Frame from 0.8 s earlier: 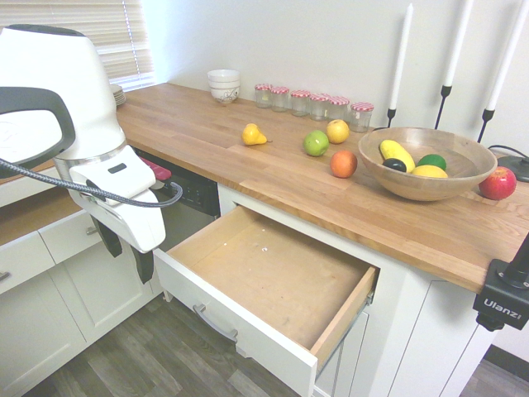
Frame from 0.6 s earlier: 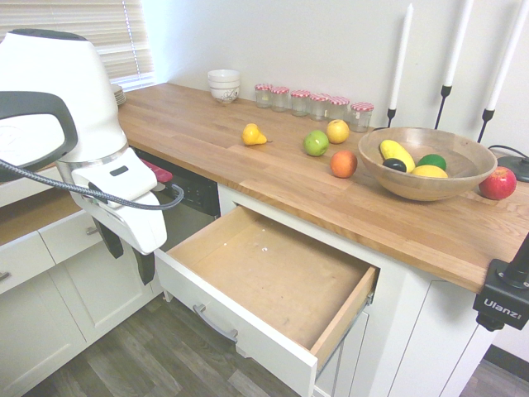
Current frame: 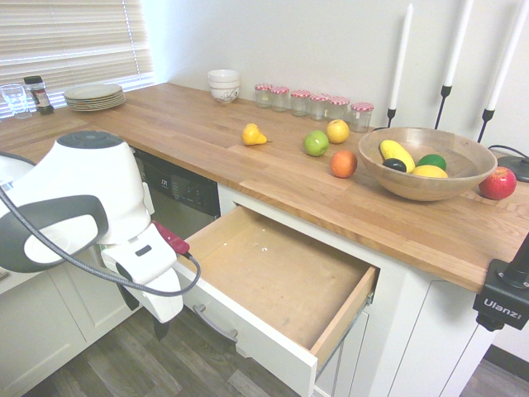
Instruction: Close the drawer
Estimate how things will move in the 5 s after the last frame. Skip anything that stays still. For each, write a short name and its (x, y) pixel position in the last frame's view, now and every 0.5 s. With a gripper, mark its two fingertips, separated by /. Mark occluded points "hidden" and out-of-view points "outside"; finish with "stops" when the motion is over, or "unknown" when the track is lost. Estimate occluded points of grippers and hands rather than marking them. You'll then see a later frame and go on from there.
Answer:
white wooden drawer with metal handle: (265, 287) (265, 287) (265, 287) (265, 287) (265, 287) (265, 287) (265, 287) (268, 285) (275, 279) (285, 270) (292, 263)
robot gripper: (134, 309)/(160, 339) (154, 345)/(179, 376) (169, 342)/(196, 369) (185, 341)/(210, 361) (197, 352)/(204, 357) (199, 354)/(203, 356) (204, 350)/(207, 352) (210, 341)/(213, 344) (220, 323)/(223, 325) (235, 302)/(238, 304) (251, 288)/(253, 290)

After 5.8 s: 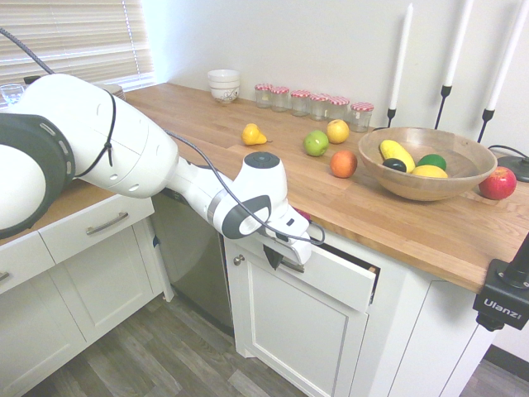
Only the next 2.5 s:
robot gripper: (274, 268)/(276, 270) (269, 274)/(271, 276) (264, 281)/(266, 282) (234, 282)/(237, 284) (186, 292)/(190, 294) (178, 301)/(181, 304)

